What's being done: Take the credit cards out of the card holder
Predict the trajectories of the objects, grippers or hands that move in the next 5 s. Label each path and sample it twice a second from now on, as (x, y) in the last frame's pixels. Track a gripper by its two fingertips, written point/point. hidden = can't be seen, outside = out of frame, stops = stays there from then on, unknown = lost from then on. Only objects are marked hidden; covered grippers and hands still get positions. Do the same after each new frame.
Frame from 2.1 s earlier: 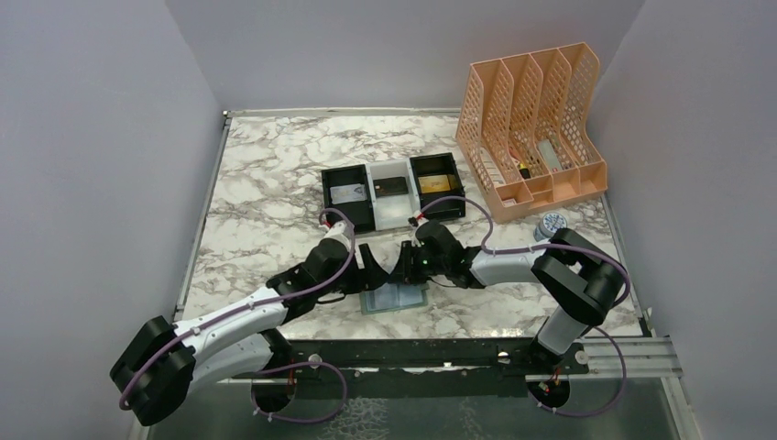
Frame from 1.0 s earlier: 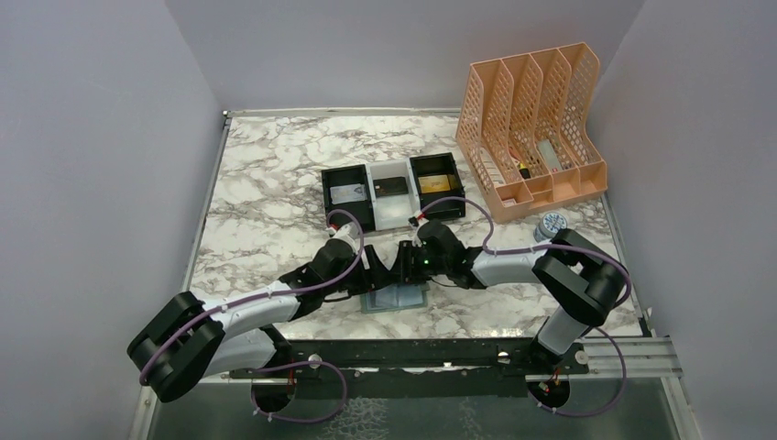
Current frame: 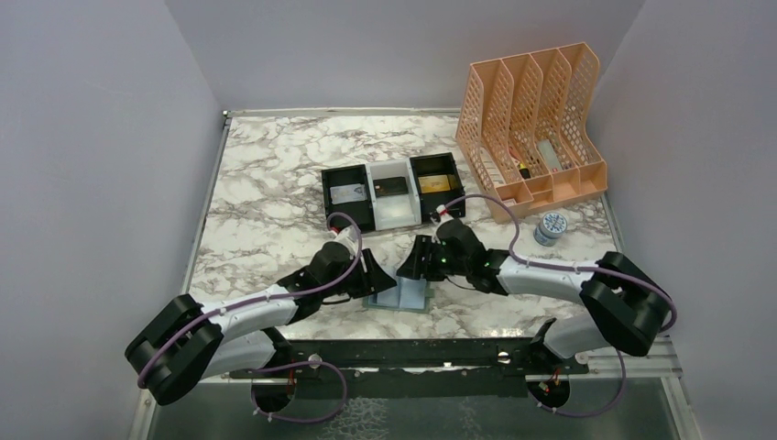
robot's left gripper: (384, 286)/(396, 283) (403, 288)/(416, 287) (402, 283)/(420, 283) (333, 263)/(362, 253) (314, 264)/(343, 249) (312, 266)/(341, 251) (314, 268)/(343, 253) (324, 271)/(352, 257) (351, 272)/(374, 264) (373, 278)/(392, 275) (389, 288)/(400, 287)
robot's right gripper: (399, 271)/(412, 272) (435, 249)/(450, 253) (437, 254)/(453, 257) (405, 263)/(421, 262) (384, 280)/(400, 276) (382, 279)/(397, 275) (389, 276)/(392, 275) (391, 276)/(392, 276) (397, 271)/(398, 271) stops

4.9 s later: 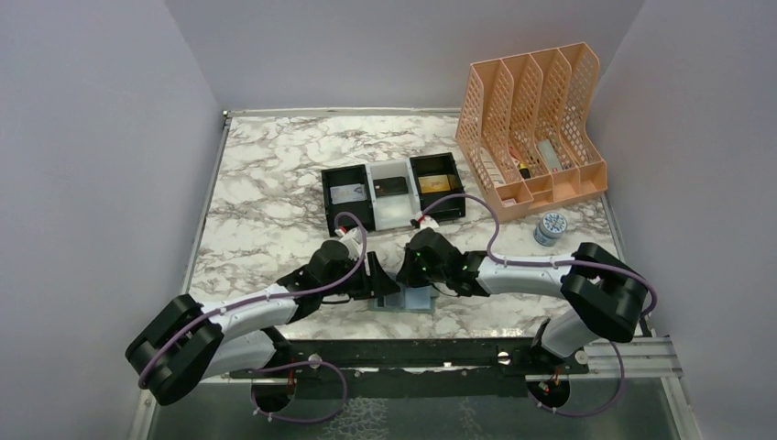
robot's left gripper: (387, 289)/(399, 288) (392, 290)/(399, 289) (391, 288)/(399, 287) (412, 291)/(424, 292) (402, 284)/(417, 286) (394, 286)/(410, 287) (405, 288)/(415, 288) (406, 288)/(413, 288) (406, 288)/(412, 288) (407, 292)/(409, 292) (405, 290)/(406, 290)
robot's right gripper: (398, 277)/(399, 276) (397, 275)/(402, 274) (405, 272)/(412, 272) (430, 256)/(441, 258) (427, 268)/(438, 269) (420, 282)/(427, 283) stops

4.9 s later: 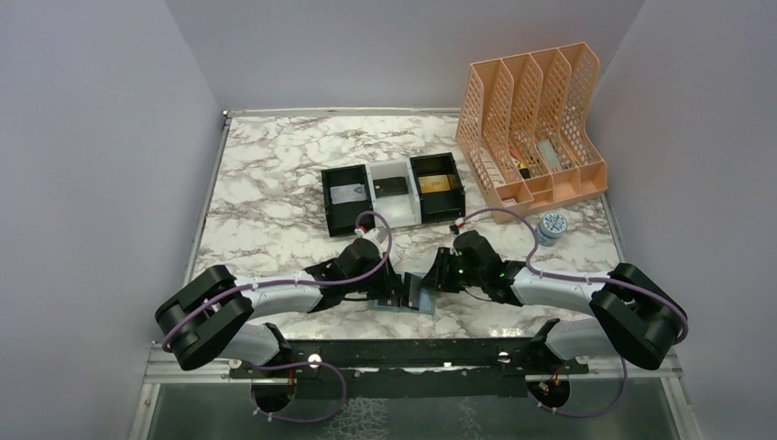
black credit card: (410, 290) (409, 290) (409, 290) (409, 290) (405, 289) (390, 278) (381, 264) (390, 254) (402, 256) (409, 257) (411, 256)
robot's left gripper: (406, 290)/(407, 290) (405, 289)/(406, 289) (402, 292)/(406, 291) (407, 291)/(410, 290) (404, 291)/(404, 291) (387, 281)/(387, 281) (376, 261)/(376, 261) (388, 255)/(388, 255) (398, 257)/(398, 257) (406, 258)/(406, 258) (407, 258)/(407, 258)
robot's right gripper: (421, 284)/(427, 285) (414, 283)/(419, 283) (414, 288)/(420, 289) (414, 288)/(419, 289) (413, 288)/(420, 288) (408, 280)/(417, 280) (427, 248)/(441, 250) (428, 253)/(435, 249) (421, 255)/(421, 253) (413, 253)/(413, 253) (412, 254)/(412, 253)

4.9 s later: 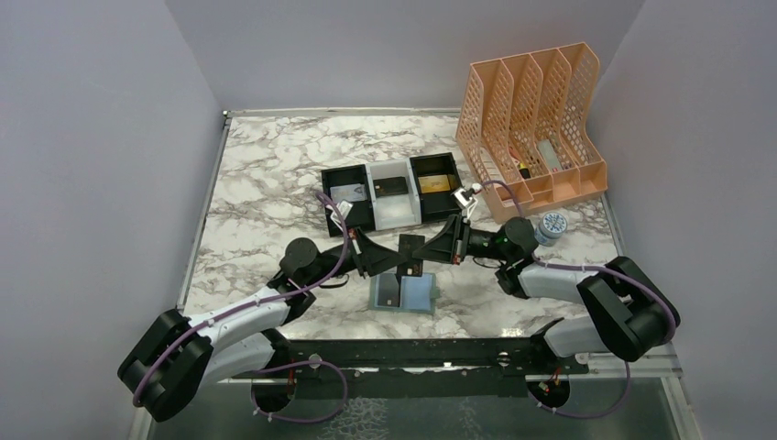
black credit card: (410, 255) (411, 257) (417, 241) (423, 221) hidden hidden hidden hidden hidden hidden hidden
robot's left gripper: (407, 256)/(407, 256) (401, 258)/(404, 259) (377, 239)/(401, 243) (319, 222)/(356, 223) (284, 226)/(321, 223) (268, 221)/(307, 214) stops
robot's right gripper: (412, 253)/(412, 253) (412, 254)/(412, 254) (421, 244)/(421, 243) (425, 220)/(426, 220) (409, 208)/(410, 207) (397, 191)/(398, 190) (388, 181)/(388, 180) (385, 181)/(386, 180) (388, 180)/(388, 177) (387, 187)/(389, 182) (389, 189)/(392, 180)

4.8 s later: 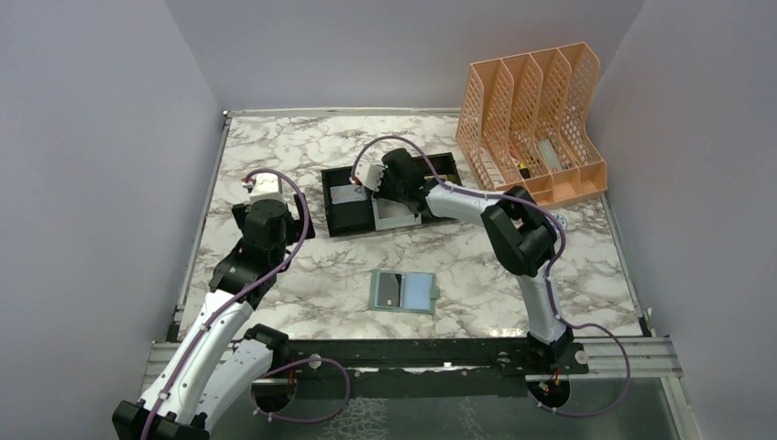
robot's left gripper: (264, 221)/(303, 215) (264, 221)/(304, 215) (268, 222)/(307, 217) (271, 222)/(310, 218) (272, 222)/(311, 218) (298, 221)/(333, 221) (347, 256)/(371, 252) (369, 270)/(388, 269) (376, 283)/(389, 284) (381, 290)/(384, 290) (381, 290)/(384, 290)
robot's right gripper: (388, 189)/(391, 180) (390, 190)/(393, 181) (389, 192)/(394, 179) (395, 189)/(406, 178) (403, 222)/(425, 217) (400, 270)/(415, 275) (402, 272)/(414, 276) (394, 280)/(402, 283) (396, 284)/(403, 286) stops

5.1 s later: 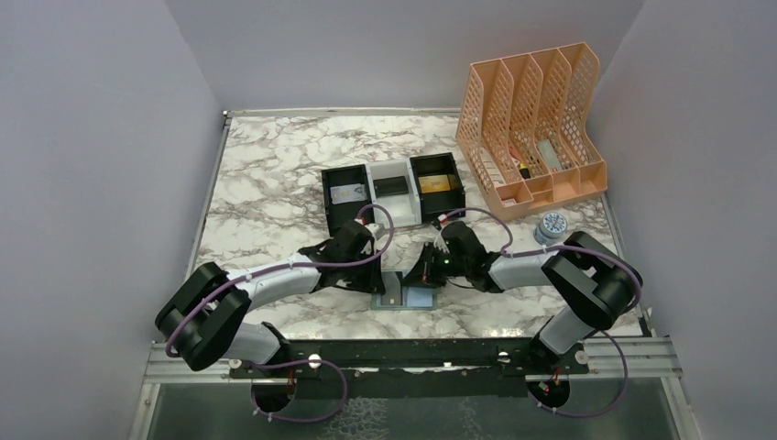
black credit card: (391, 289) (392, 288) (394, 287) (395, 287) (395, 287) (395, 287) (398, 286) (402, 285) (405, 286) stops
robot's left gripper: (381, 290)/(384, 290) (382, 289)/(386, 290) (382, 290)/(386, 290) (383, 290)/(386, 290) (383, 290)/(386, 291) (383, 290)/(385, 290) (384, 290)/(386, 290) (384, 289)/(384, 289) (386, 279)/(394, 280) (399, 287)/(408, 289) (396, 288)/(404, 290)

